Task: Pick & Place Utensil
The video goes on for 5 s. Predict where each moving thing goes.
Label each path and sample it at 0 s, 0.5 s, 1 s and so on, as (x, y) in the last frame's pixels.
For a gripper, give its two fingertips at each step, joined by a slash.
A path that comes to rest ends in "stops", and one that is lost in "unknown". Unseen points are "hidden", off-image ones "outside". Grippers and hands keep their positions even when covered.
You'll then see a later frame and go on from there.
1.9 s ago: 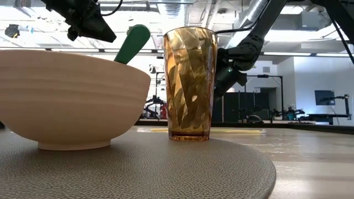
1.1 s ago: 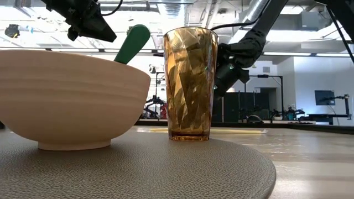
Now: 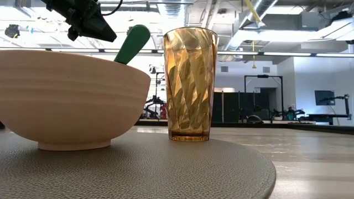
yellow straw: (237, 0) (209, 1) (180, 1) (170, 9) (173, 33) (178, 65) stops
robot's left gripper: (114, 40)/(116, 37) (114, 40)/(116, 37) (114, 40)/(116, 37) (114, 40)/(116, 38) (114, 40)/(116, 37) (114, 40)/(116, 37) (111, 25)/(112, 23) (95, 21)/(95, 18) (90, 16)/(88, 13) (88, 18)/(86, 15) (91, 30)/(90, 27)
robot's right gripper: outside outside outside outside outside outside outside outside (276, 11)/(276, 11) (284, 24)/(284, 24) (272, 47)/(272, 47)

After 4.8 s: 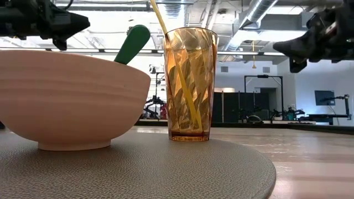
robot's left gripper: (89, 23)/(87, 19) (92, 39)/(91, 37) stops
robot's right gripper: (273, 45)/(273, 45) (272, 54)/(272, 54) stops

